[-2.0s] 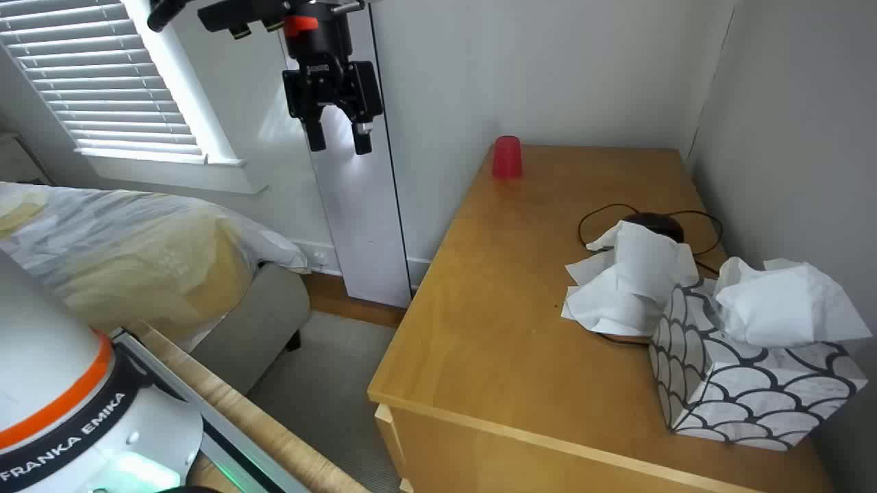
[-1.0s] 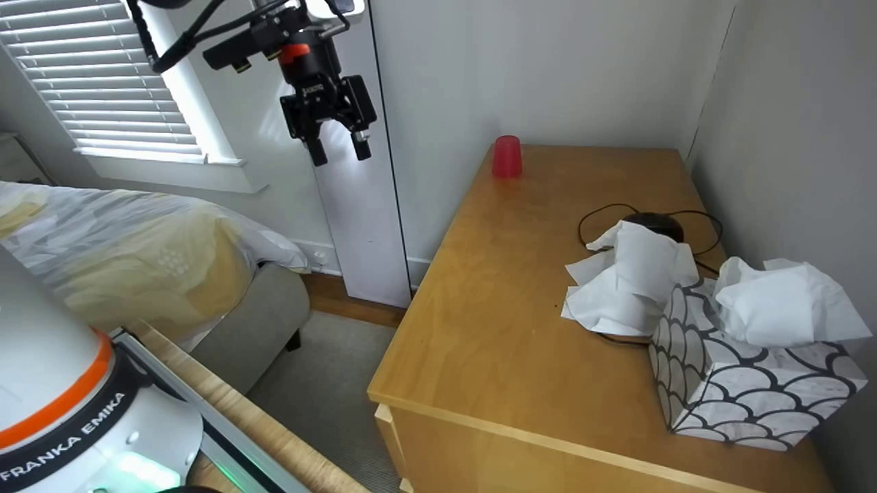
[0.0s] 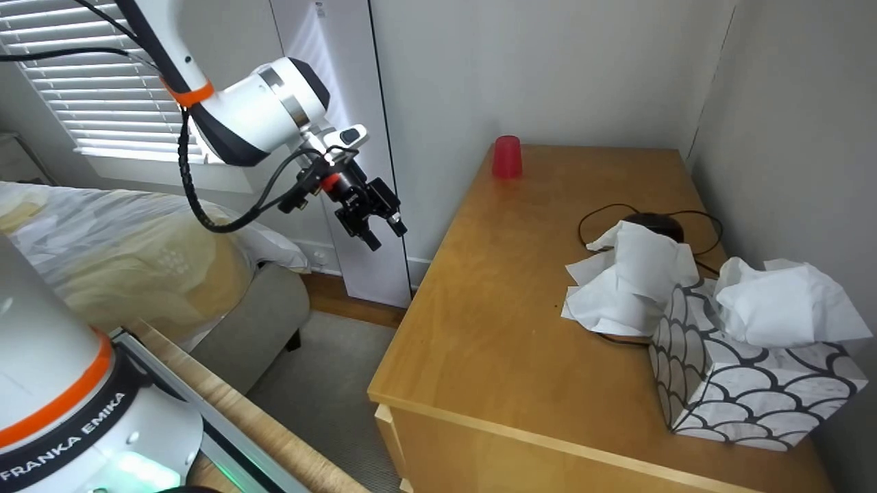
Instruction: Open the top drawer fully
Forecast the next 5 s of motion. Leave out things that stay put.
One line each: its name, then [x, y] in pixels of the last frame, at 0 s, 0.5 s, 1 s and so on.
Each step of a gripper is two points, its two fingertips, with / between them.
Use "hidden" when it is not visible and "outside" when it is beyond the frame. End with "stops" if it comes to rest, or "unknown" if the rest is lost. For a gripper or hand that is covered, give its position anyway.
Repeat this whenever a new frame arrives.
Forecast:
gripper: [403, 233]/[379, 247] [406, 233]/[382, 247] [405, 243]/[381, 256] [419, 256]/[398, 270] [431, 260]/[414, 277] [436, 263]/[421, 283] [441, 262]/[427, 284] stops

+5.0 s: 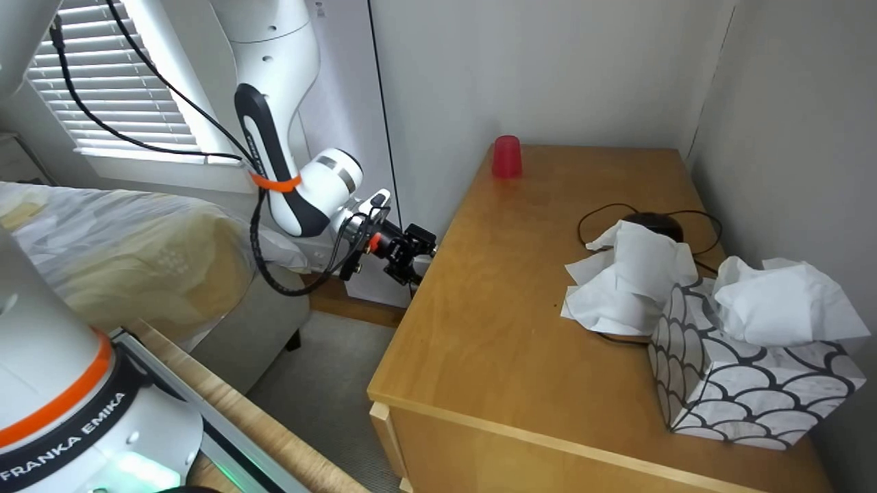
wooden drawer with gray sides: [496, 315] [477, 312] [452, 309] [427, 305] [423, 305] [419, 304] [419, 304] [419, 304] [419, 304] [416, 304] [407, 303]
gripper: [447, 261]/[430, 284] [429, 257]/[411, 280] [392, 252]/[374, 272] [364, 249]/[342, 265] [328, 249]/[300, 260] [316, 244]/[287, 250] [355, 216]/[328, 221] [390, 217]/[378, 215] [380, 235]/[380, 235] [373, 247]/[372, 247] [372, 248]/[371, 248]

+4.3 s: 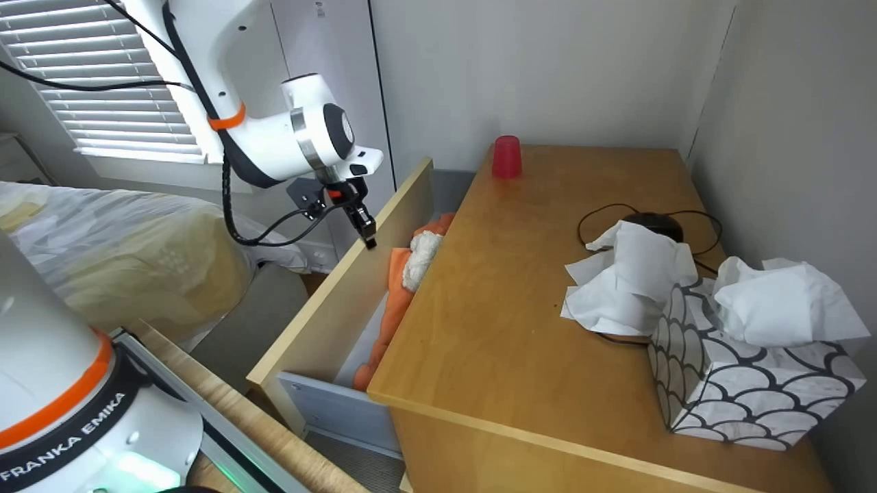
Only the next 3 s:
wooden drawer with gray sides: [419, 304] [410, 303] [401, 302] [392, 301] stops
gripper: [372, 245]/[372, 245] [373, 248]/[373, 248] [359, 246]/[358, 246] [338, 243]/[338, 243] [334, 242]/[334, 242] [339, 208]/[334, 207] [348, 172]/[323, 174]

